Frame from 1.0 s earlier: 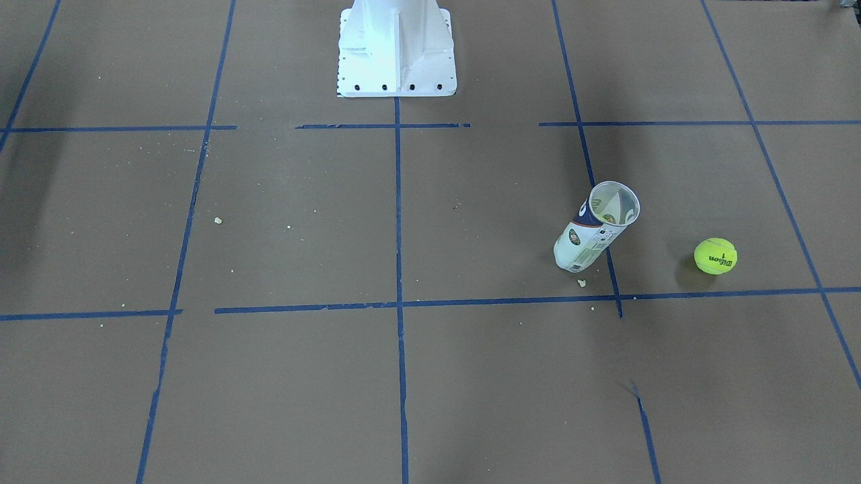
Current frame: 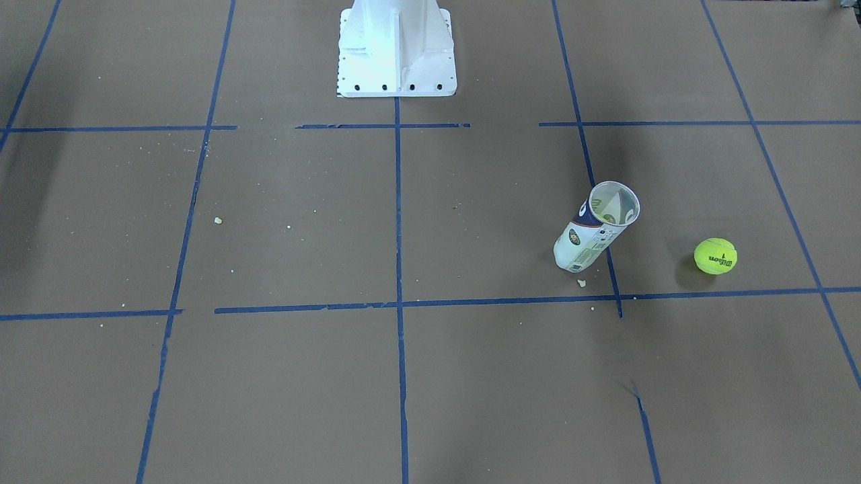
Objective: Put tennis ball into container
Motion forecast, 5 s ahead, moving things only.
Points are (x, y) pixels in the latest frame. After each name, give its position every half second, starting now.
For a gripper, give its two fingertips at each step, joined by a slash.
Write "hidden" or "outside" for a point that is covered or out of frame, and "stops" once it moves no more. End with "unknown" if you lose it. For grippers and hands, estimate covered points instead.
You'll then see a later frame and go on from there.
yellow tennis ball: (716, 255) (716, 255) (716, 255) (716, 255) (716, 255) (716, 255) (716, 255) (717, 255) (732, 246) (748, 237) (732, 226)
robot's left gripper: outside outside (825, 239)/(776, 241) (764, 254)/(716, 255) (760, 259)/(714, 260) (758, 259)/(711, 260) (752, 257)/(706, 258) (737, 252)/(692, 252) (734, 252)/(693, 252) (734, 244)/(701, 244) (777, 216)/(737, 219)

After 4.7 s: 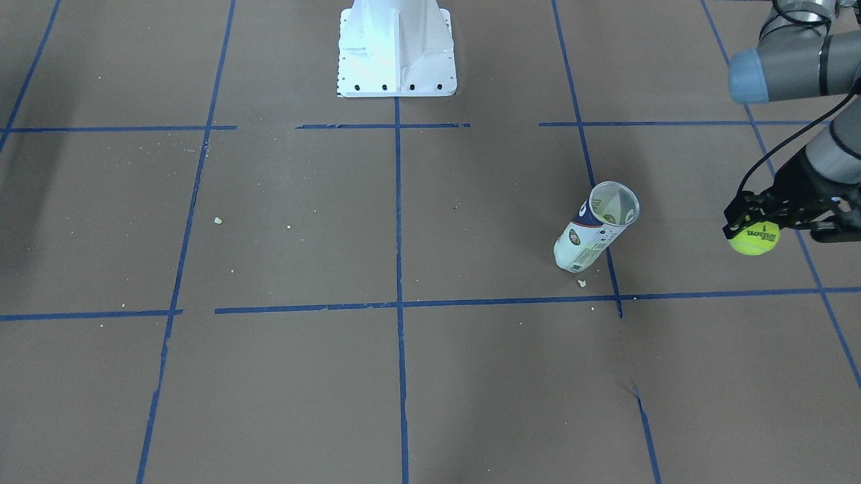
yellow tennis ball: (753, 234) (719, 221) (683, 209) (639, 202) (629, 202) (622, 204) (615, 208) (609, 211) stops
robot's left gripper: (761, 233)/(725, 234) (770, 213)/(729, 218) (692, 206)/(653, 213) (649, 198)/(611, 204) (639, 196)/(602, 202) (638, 195)/(601, 201) (638, 194)/(601, 200) (642, 188)/(590, 196) (644, 186)/(591, 193) (694, 187)/(637, 189) outside/(799, 186)

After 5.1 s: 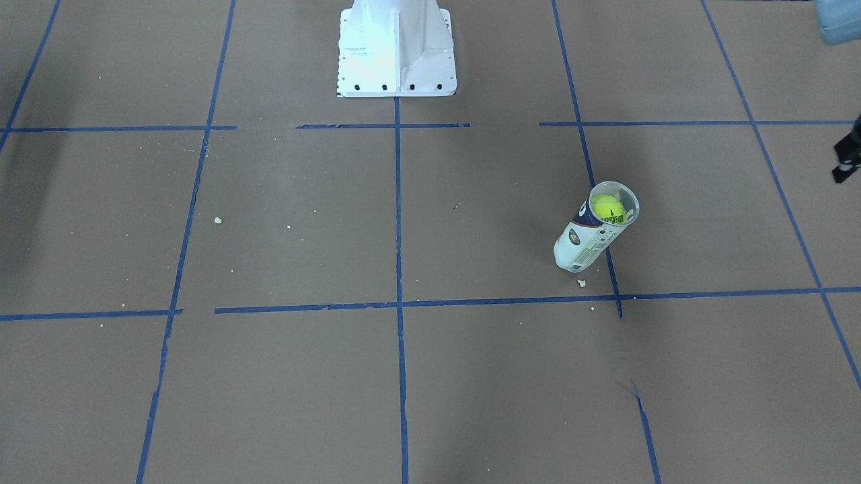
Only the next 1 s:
robot's left gripper: outside/(836, 180) outside outside

